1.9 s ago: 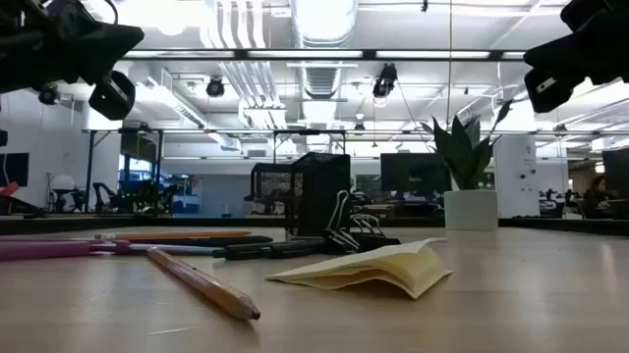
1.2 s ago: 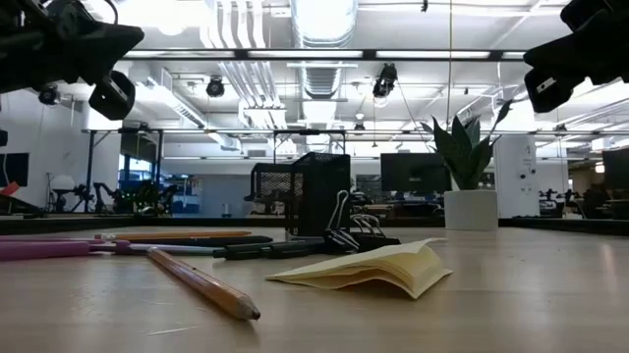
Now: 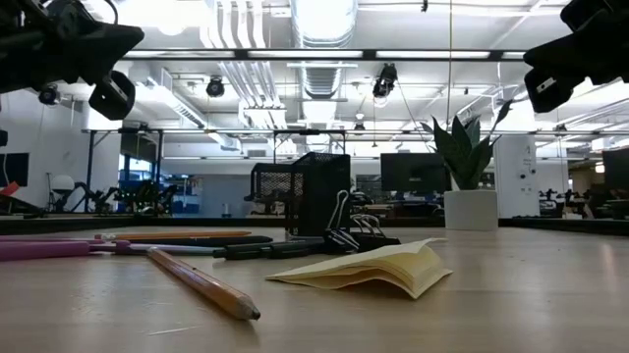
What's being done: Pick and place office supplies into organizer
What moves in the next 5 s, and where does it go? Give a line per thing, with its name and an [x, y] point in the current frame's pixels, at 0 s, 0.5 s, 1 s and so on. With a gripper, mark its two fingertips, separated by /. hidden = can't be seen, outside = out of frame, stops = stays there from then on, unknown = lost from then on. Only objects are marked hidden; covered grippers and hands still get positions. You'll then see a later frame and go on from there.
robot's left gripper: [139, 41]/[139, 41] [139, 41]/[139, 41] [139, 41]/[139, 41] [139, 40]/[139, 40] outside outside outside [223, 5]/[223, 5] [246, 44]/[246, 44] [243, 136]/[259, 119] [229, 159]/[248, 140]
robot's right gripper: [526, 59]/[526, 60] [525, 59]/[525, 59] [517, 48]/[517, 48] [464, 66]/[464, 67] [432, 73]/[432, 73] [399, 60]/[402, 65] [393, 76]/[411, 86] [404, 112]/[424, 122] [401, 119]/[420, 127] [400, 116]/[423, 126] [404, 119]/[429, 129]

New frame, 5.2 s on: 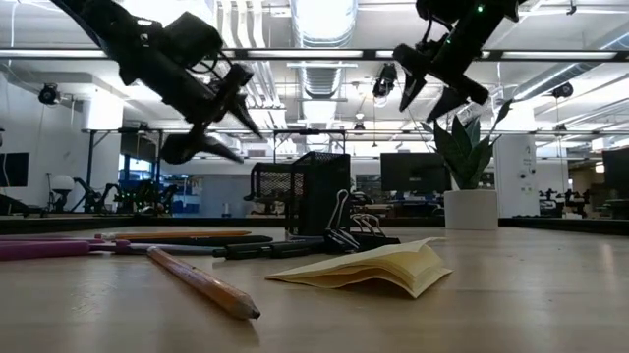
black mesh desk organizer: [309, 193] [309, 193] [292, 183] [276, 176] [279, 188] [281, 201] [284, 205] [285, 205] [285, 205] [285, 205] [293, 204]
orange pencil with eraser: [174, 235] [174, 235] [174, 235] [171, 235] [152, 234] [132, 234] [127, 233] stops
robot's left gripper: [247, 151]/[262, 130] [255, 172]/[271, 151] [281, 172]/[287, 164] [284, 105]/[284, 105] [292, 91]/[292, 91] [281, 146]/[280, 146] [257, 127]/[262, 125] [230, 160]/[230, 160] [216, 198]/[216, 198] [225, 208]/[225, 208] [266, 177]/[266, 177]
robot's right gripper: [398, 110]/[422, 121] [388, 72]/[409, 80] [391, 72]/[411, 79] [391, 72]/[410, 78] [388, 69]/[406, 76] [385, 68]/[402, 80] [387, 71]/[404, 82] [361, 115]/[363, 117] [321, 155]/[321, 155] [323, 197]/[323, 197] [302, 168]/[302, 168]

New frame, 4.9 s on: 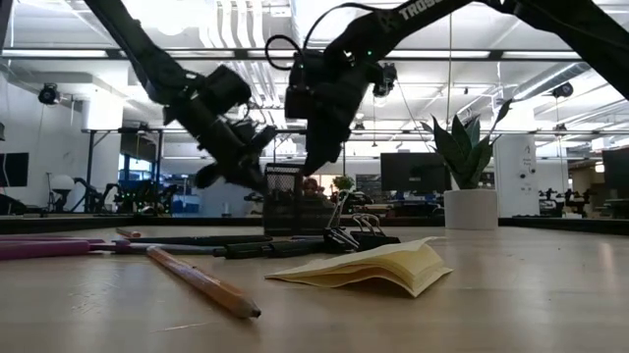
black mesh desk organizer: [293, 204] [291, 204] [291, 204] [290, 204] [290, 204] [290, 204] [284, 204] [279, 204] [278, 204] [281, 203] [274, 202]
robot's left gripper: [267, 180]/[267, 180] [236, 159]/[236, 159] [264, 145]/[264, 145] [276, 171]/[276, 171] [242, 151]/[242, 151] [281, 167]/[281, 167] [264, 175]/[264, 175] [220, 168]/[220, 168] [256, 170]/[256, 170] [244, 177]/[244, 177] [206, 134]/[206, 134]
robot's right gripper: [303, 172]/[303, 173] [289, 154]/[289, 154] [288, 182]/[288, 182] [302, 194]/[302, 194] [289, 171]/[289, 171] [285, 177]/[285, 177] [287, 192]/[287, 192] [284, 155]/[284, 155] [264, 165]/[264, 165] [276, 175]/[276, 175] [244, 155]/[244, 155]

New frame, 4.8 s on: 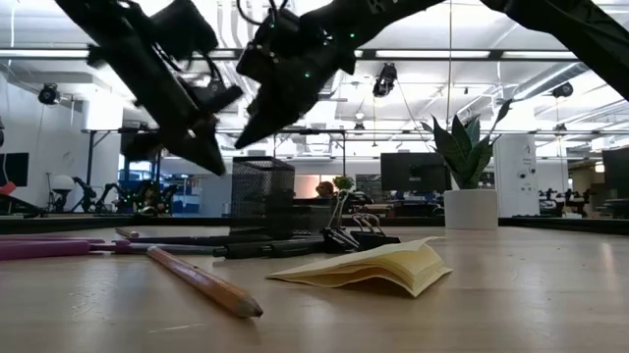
black mesh desk organizer: [274, 202] [274, 202] [274, 202] [276, 202] [272, 199] [263, 204] [267, 206] [267, 206] [287, 206] [307, 207] [314, 207]
robot's left gripper: [220, 160]/[220, 160] [221, 119]/[221, 119] [250, 145]/[250, 145] [256, 166]/[256, 166] [244, 170]/[244, 170] [213, 139]/[213, 139] [201, 171]/[201, 171] [239, 168]/[239, 168] [206, 154]/[206, 154] [236, 169]/[236, 169] [229, 162]/[229, 162]
robot's right gripper: [234, 147]/[234, 147] [291, 178]/[291, 178] [308, 215]/[308, 215] [327, 216]/[327, 216] [343, 205]/[343, 205] [347, 203]/[347, 203] [325, 174]/[325, 175] [331, 173]/[331, 173] [337, 176]/[337, 176] [335, 176]/[335, 176] [345, 179]/[345, 179]

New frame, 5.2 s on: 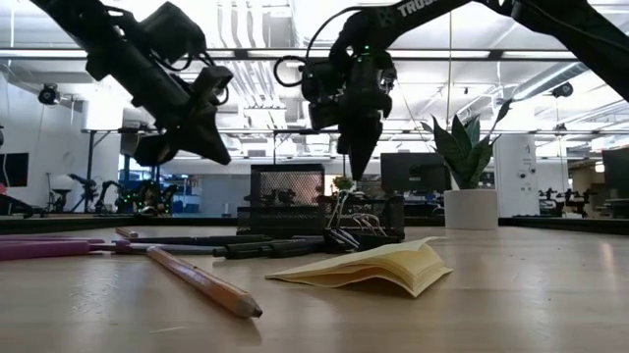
robot's left gripper: [226, 156]/[226, 156] [224, 162]/[224, 162] [224, 161]/[224, 161] [231, 155]/[231, 155] [231, 154]/[231, 154] [231, 150]/[231, 150] [213, 128]/[219, 123] [157, 176]/[144, 176] [151, 189]/[141, 192] [123, 197]/[136, 196] [126, 203]/[142, 202]
robot's right gripper: [356, 179]/[356, 179] [362, 213]/[362, 213] [353, 188]/[353, 188] [329, 204]/[329, 204] [330, 210]/[330, 210] [314, 188]/[314, 188] [321, 131]/[323, 132] [362, 122]/[357, 124] [363, 125]/[358, 127] [357, 123]/[354, 125] [349, 121]/[349, 123]

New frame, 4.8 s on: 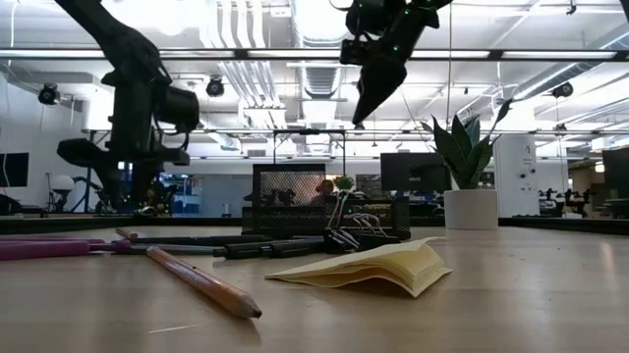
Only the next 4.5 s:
orange pencil with eraser: [127, 233] [127, 233] [127, 233] [111, 230] [100, 228] [114, 224] [154, 220] [182, 219] [189, 218] [185, 220]
robot's left gripper: [116, 203]/[132, 203] [111, 216]/[128, 217] [109, 220]/[126, 221] [122, 223]/[123, 223] [123, 222]/[123, 223] [124, 223]/[124, 223] [163, 219]/[163, 219] [157, 241]/[157, 241] [160, 241]/[160, 241] [157, 246]/[157, 246]
robot's right gripper: [354, 123]/[353, 125] [349, 120]/[349, 123] [343, 118]/[344, 120] [342, 117]/[343, 119] [342, 117]/[343, 119] [289, 121]/[294, 131] [268, 108]/[271, 108] [284, 121]/[287, 118] [245, 89]/[250, 96] [222, 115]/[233, 125]

